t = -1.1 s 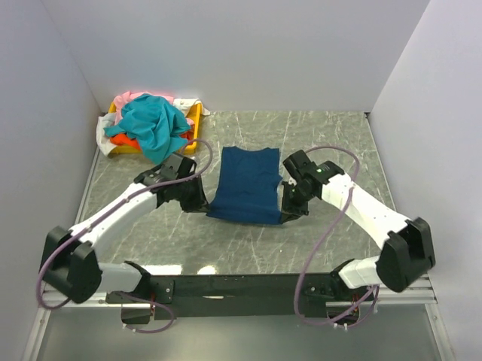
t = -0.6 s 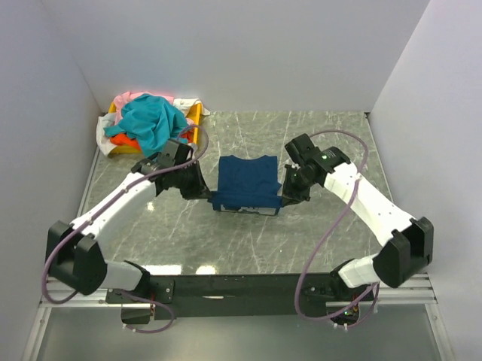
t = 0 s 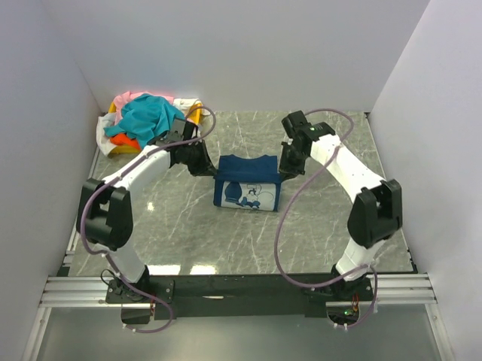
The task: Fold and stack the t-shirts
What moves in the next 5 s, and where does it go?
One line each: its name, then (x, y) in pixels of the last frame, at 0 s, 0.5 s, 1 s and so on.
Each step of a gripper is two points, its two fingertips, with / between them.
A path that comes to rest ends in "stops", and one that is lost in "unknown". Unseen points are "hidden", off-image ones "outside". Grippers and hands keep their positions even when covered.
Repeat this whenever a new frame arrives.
navy blue t-shirt with white print: (247, 183) (247, 179) (248, 178) (248, 178) (248, 178) (247, 178) (246, 178) (246, 178) (248, 177) (258, 173) (287, 163)
robot's left gripper: (217, 174)/(217, 174) (218, 164)/(218, 164) (219, 163)/(219, 163) (211, 157)/(225, 149) (209, 170)/(222, 162) (214, 183)/(225, 179) (215, 189)/(221, 187) (216, 190)/(222, 188) (215, 191)/(223, 188) (213, 190)/(229, 185) (211, 185)/(228, 179)
robot's right gripper: (282, 179)/(282, 179) (279, 165)/(279, 165) (279, 167)/(279, 167) (273, 156)/(283, 158) (279, 169)/(291, 172) (270, 184)/(283, 189) (272, 182)/(283, 188) (267, 181)/(277, 187) (267, 186)/(268, 187) (280, 174)/(280, 174) (311, 164)/(311, 164)

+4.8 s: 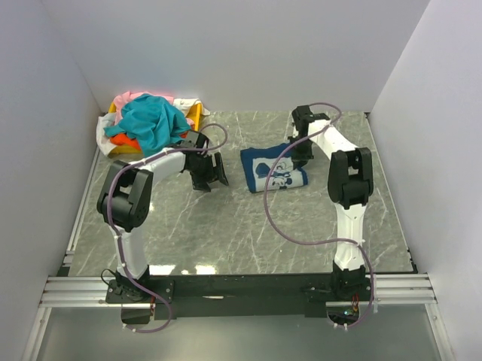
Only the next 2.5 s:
navy blue t-shirt with white print: (273, 168) (308, 155) (335, 147) (344, 143) stops
robot's left gripper: (211, 190)/(228, 184) (210, 184)/(227, 179) (208, 189)/(225, 184) (208, 189)/(225, 184) (205, 184)/(223, 179) (193, 174)/(212, 168)
robot's right gripper: (297, 169)/(297, 169) (332, 156)/(332, 156) (357, 149)/(357, 149) (365, 138)/(368, 138) (360, 140)/(369, 141) (334, 127)/(354, 134)

